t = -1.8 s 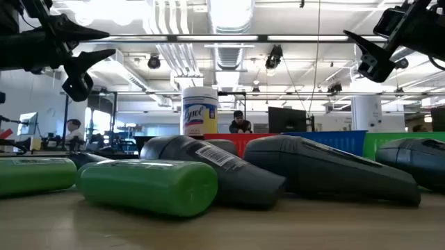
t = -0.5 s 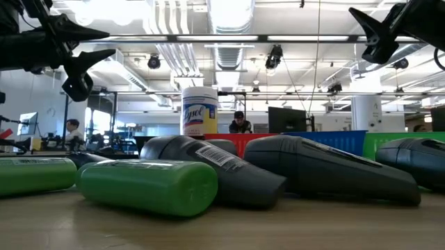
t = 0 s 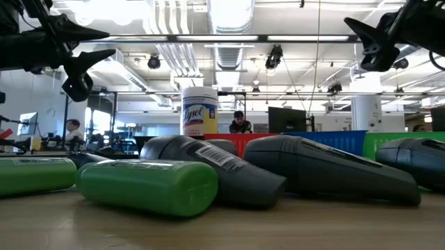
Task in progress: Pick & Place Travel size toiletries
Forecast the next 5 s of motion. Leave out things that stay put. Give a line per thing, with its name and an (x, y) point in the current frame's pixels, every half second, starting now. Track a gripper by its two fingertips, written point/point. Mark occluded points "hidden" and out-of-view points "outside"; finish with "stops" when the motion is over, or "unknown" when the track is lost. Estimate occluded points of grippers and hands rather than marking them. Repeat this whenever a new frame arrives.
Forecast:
dark gray bottle: (430, 164) (430, 164) (430, 164) (430, 164) (430, 164) (432, 164) (428, 139) (400, 92) (394, 104) (399, 144) (399, 157)
robot's right gripper: outside/(343, 21) (401, 25)/(427, 84) (422, 74)/outside (425, 138)/outside (411, 182)/outside (415, 196)/outside (421, 161)/outside (361, 70)/(386, 76) (356, 113)/(377, 116) (364, 138)/(391, 142) (336, 106)/(362, 119)

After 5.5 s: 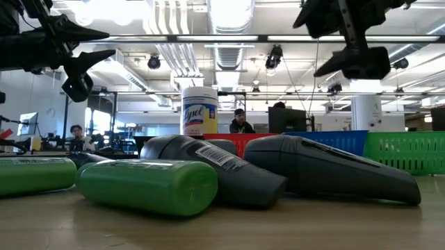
dark gray bottle: (330, 169) (330, 169) (330, 169) (328, 170) (337, 78) (376, 82) (371, 132) (376, 148) stops
green bottle: (147, 187) (147, 187) (147, 187) (149, 187) (151, 188) (151, 188) (151, 188) (151, 188) (151, 188) (151, 188) (121, 192)
robot's left gripper: (114, 58)/(110, 43) (114, 62)/(110, 47) (114, 62)/(110, 47) (114, 64)/(110, 49) (115, 65)/(111, 51) (115, 67)/(112, 54) stops
robot's right gripper: (296, 30)/(316, 77) (302, 83)/(313, 116) (303, 144)/(299, 151) (283, 197)/(296, 189) (291, 88)/(306, 98) (352, 93)/(376, 96) (345, 131)/(376, 137) (294, 92)/(316, 110) (239, 98)/(249, 121) (172, 120)/(210, 141) (142, 176)/(199, 183)

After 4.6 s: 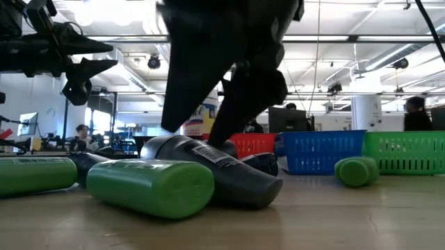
dark gray bottle with barcode: (210, 172) (205, 172) (247, 162) (332, 79) (384, 52) (389, 108) (389, 124) (385, 130) stops
green bottle: (151, 188) (113, 193) stops
robot's left gripper: (115, 68)/(112, 56) (115, 68)/(112, 56) (115, 69)/(112, 55) (115, 69)/(112, 55) (115, 68)/(112, 55) (116, 69)/(113, 56) (116, 69)/(114, 57) (116, 72)/(114, 58) (115, 71)/(114, 56) (112, 63)/(111, 47) (134, 79)/(129, 64)
robot's right gripper: (170, 130)/(212, 145) (139, 182)/(197, 186) (185, 168)/(220, 168) (285, 80)/(320, 85) (356, 58)/(386, 60) (361, 113)/(387, 117) (363, 131)/(397, 134) (336, 103)/(363, 108) (295, 80)/(303, 93) (291, 89)/(289, 101) (302, 76)/(302, 91)

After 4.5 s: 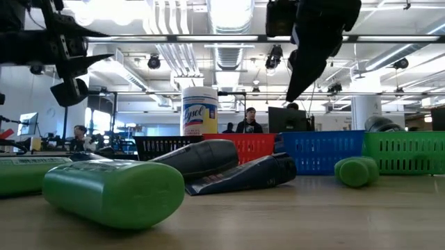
dark gray bottle: (192, 161) (192, 161) (192, 161) (193, 161) (196, 160) (203, 145) (224, 107) (248, 69) (262, 47) (268, 39) (269, 40)
robot's left gripper: (112, 63)/(111, 47) (134, 79)/(129, 64) (158, 128)/(149, 104) (177, 172)/(178, 167) (182, 185)/(185, 191) (187, 178)/(186, 184) (220, 119)/(224, 122) (242, 77)/(250, 80) (254, 52)/(262, 55) (257, 53)/(266, 56) (258, 54)/(267, 56)
robot's right gripper: (291, 89)/(289, 101) (302, 76)/(302, 91) (330, 89)/(320, 96) (339, 105)/(324, 104) (337, 119)/(320, 116) (326, 110)/(310, 109) (328, 62)/(315, 79) (286, 16)/(288, 51) (265, 19)/(280, 58) (259, 19)/(274, 52) (262, 24)/(277, 54)

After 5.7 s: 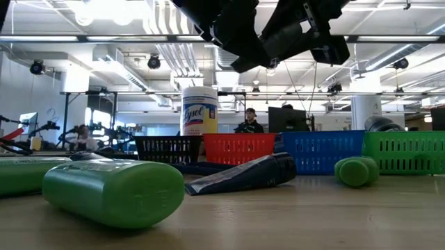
dark gray bottle: (270, 47) (307, 72) (341, 93) (362, 112) (367, 125) (371, 132) stops
dark navy tube: (97, 169) (97, 169) (97, 169) (97, 169) (97, 169) (97, 169) (97, 169) (97, 169) (97, 165) (98, 154) (98, 144)
robot's left gripper: (257, 57)/(267, 60) (250, 65)/(259, 69) (231, 89)/(237, 93) (199, 90)/(201, 95) (171, 79)/(171, 80) (163, 81)/(161, 82) (110, 115)/(81, 109) (110, 131)/(72, 136) (99, 175)/(65, 180) (82, 181)/(74, 182) (89, 150)/(85, 149)
robot's right gripper: (265, 39)/(277, 60) (296, 70)/(309, 82) (357, 88)/(371, 90) (359, 115)/(376, 110) (362, 117)/(384, 112) (353, 111)/(385, 105) (336, 83)/(347, 79) (340, 74)/(349, 73) stops

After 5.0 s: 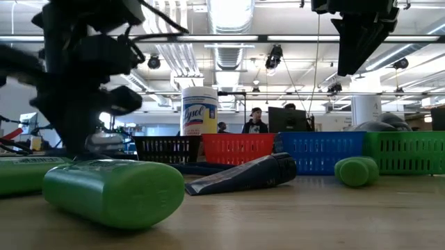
dark navy tube: (98, 144) (136, 139) (175, 134) (178, 143) (173, 151) stops
dark blue razor: (182, 169) (182, 169) (182, 169) (182, 169) (182, 169) (182, 169) (182, 169) (182, 169) (182, 169) (177, 134) (172, 99)
robot's left gripper: (89, 150)/(85, 149) (173, 82)/(174, 79) (187, 129)/(189, 127) (182, 145)/(185, 143) (179, 145)/(185, 141) (174, 114)/(188, 102) (166, 87)/(161, 73) (175, 145)/(168, 144) (169, 171)/(160, 173) (167, 178)/(161, 181) (150, 119)/(149, 118)
robot's right gripper: (341, 76)/(350, 74) (325, 73)/(344, 74) (318, 67)/(338, 69) (316, 66)/(339, 69) (315, 66)/(339, 69) (314, 67)/(334, 68) (302, 62)/(312, 65) (310, 65)/(318, 67) stops

